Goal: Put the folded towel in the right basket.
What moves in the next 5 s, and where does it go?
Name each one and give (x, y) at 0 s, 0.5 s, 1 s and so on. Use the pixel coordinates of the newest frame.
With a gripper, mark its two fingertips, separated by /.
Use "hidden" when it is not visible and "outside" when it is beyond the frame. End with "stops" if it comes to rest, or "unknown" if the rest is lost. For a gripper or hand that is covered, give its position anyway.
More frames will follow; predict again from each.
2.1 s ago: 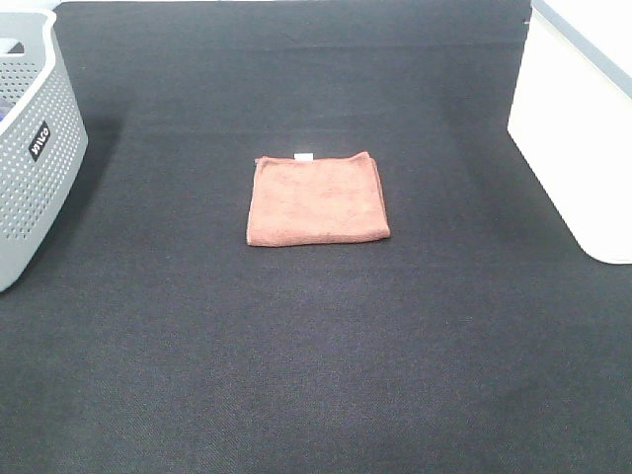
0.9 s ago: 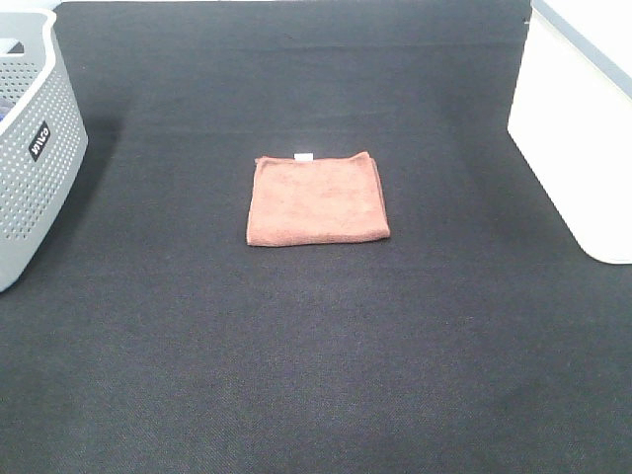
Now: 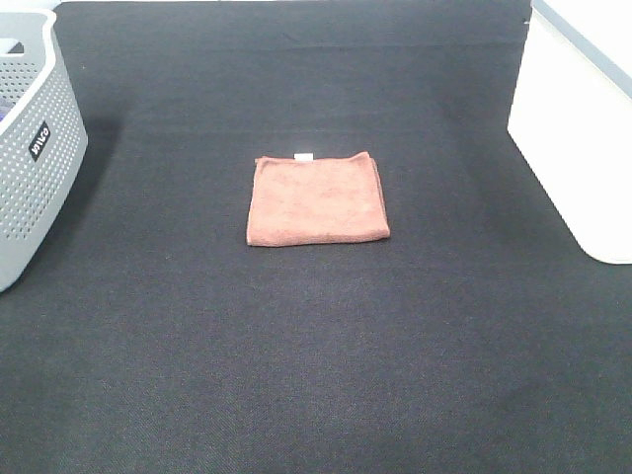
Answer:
black robot gripper: outside outside outside outside outside outside outside (392, 108)/(455, 114) (359, 141)/(415, 153) (340, 172)/(388, 188) (348, 183)/(391, 200)

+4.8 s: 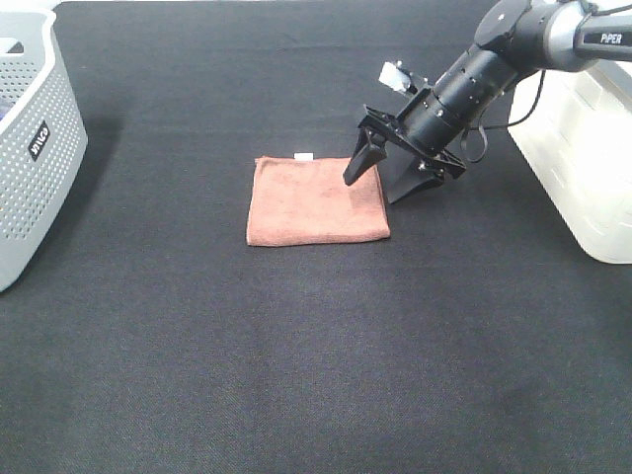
folded orange towel: (317, 200) (317, 200) (316, 200) (340, 177) (363, 153) (428, 77) (563, 28) (611, 35) hidden hidden hidden
black robot gripper: (348, 184)/(391, 201) (349, 184)/(390, 199) (352, 197)/(381, 202) (364, 153)/(385, 156) (377, 109)/(388, 110) outside outside outside outside outside outside

